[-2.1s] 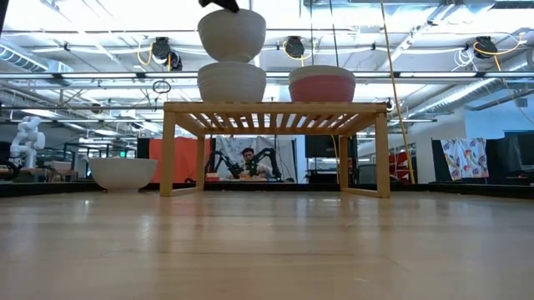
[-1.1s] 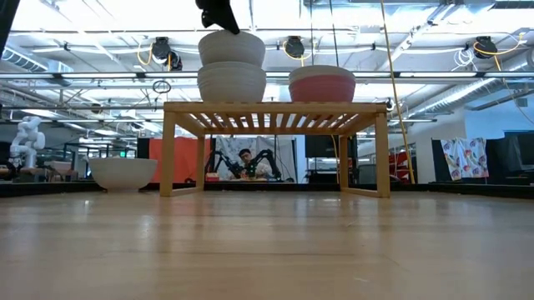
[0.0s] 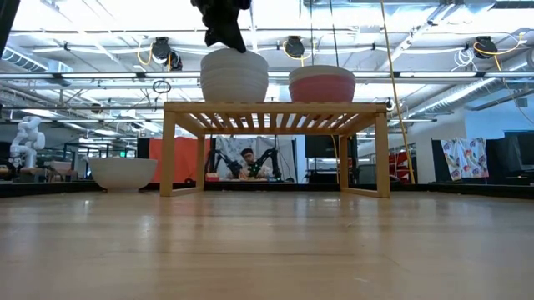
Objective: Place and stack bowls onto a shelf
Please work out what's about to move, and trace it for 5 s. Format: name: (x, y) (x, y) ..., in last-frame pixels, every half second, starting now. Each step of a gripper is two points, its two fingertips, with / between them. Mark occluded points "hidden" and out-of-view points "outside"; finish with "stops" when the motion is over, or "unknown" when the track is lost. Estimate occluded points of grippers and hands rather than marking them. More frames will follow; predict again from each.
robot's left gripper: (245, 51)/(245, 50) (248, 50)/(249, 48) (252, 13)/(252, 10) outside outside outside outside outside outside outside outside
robot's right gripper: outside outside outside (433, 5)/(426, 12) (450, 8)/(440, 17) (437, 0)/(428, 9) outside/(425, 7) stops

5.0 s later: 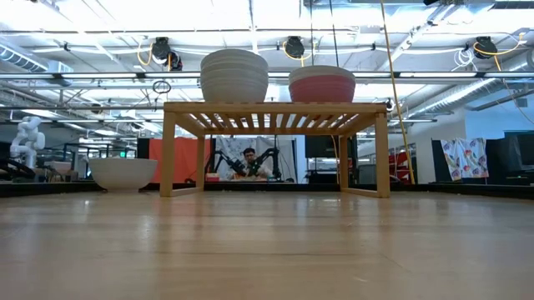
green bowl: hidden hidden hidden hidden hidden (12, 127) (117, 15) hidden (217, 3) (227, 26) (227, 46)
robot's left gripper: outside outside outside outside outside outside (101, 58)/(101, 58) outside (202, 16)/(202, 16) (219, 39)/(219, 39) (214, 70)/(214, 70)
robot's right gripper: outside/(427, 4) outside/(427, 4) outside/(427, 4) outside/(427, 4) outside/(427, 4) outside/(425, 3) outside/(425, 3) outside/(425, 2) outside outside outside

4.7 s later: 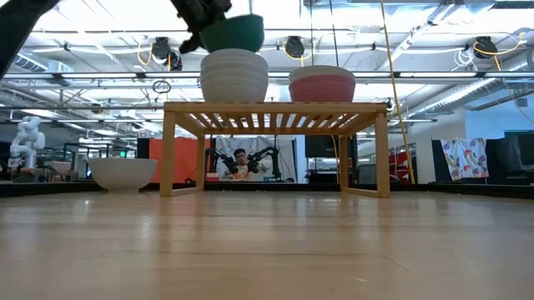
green bowl: (233, 37) (224, 52) (227, 56) (229, 60) (229, 62) (231, 62) (232, 64) (229, 61) (227, 59) (226, 53) (227, 49)
robot's left gripper: (225, 56)/(225, 56) (216, 70)/(216, 70) (223, 85)/(223, 85) (225, 87)/(227, 85) (221, 68)/(223, 66) (225, 68)/(227, 66) (223, 70)/(225, 68) (217, 70)/(220, 68) (217, 70)/(219, 67) (221, 68)/(221, 67) (223, 67)/(224, 66)

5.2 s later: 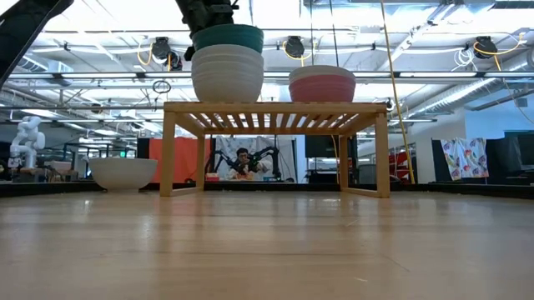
green bowl: (228, 49) (229, 58) (229, 66) (227, 60) (225, 60) (230, 58) (230, 54) (229, 59) (227, 63) (231, 56) (235, 50)
robot's left gripper: (223, 67)/(224, 66) (223, 68)/(225, 67) (223, 69)/(226, 66) (219, 61)/(223, 57) (219, 62)/(222, 58) (224, 60)/(227, 56) (223, 59)/(227, 54) (224, 58)/(227, 54) (221, 62)/(224, 58) (222, 61)/(226, 56) (229, 57)/(232, 53)

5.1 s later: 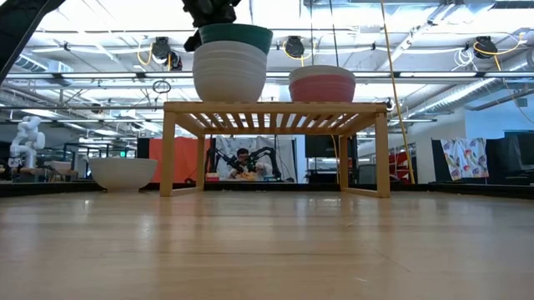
green bowl: (235, 48) (233, 48) (231, 49) (226, 51) (225, 59) (224, 63) stops
robot's left gripper: (229, 56)/(233, 52) (225, 60)/(228, 56) (224, 53)/(228, 49) (216, 57)/(220, 53) (216, 59)/(219, 56) (217, 59)/(220, 56) (217, 62)/(220, 60) (225, 59)/(228, 56) (227, 52)/(230, 49) (231, 50)/(234, 48) (231, 50)/(234, 48)

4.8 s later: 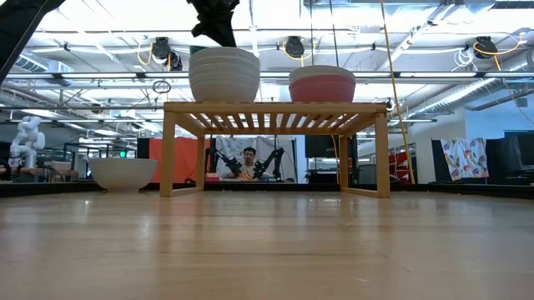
robot's left gripper: (233, 49)/(236, 46) (232, 49)/(232, 49) (230, 53)/(231, 53) (227, 65)/(227, 65) (234, 60)/(234, 60) outside outside outside outside outside outside
robot's right gripper: outside outside outside outside outside outside/(407, 1) outside outside outside outside outside

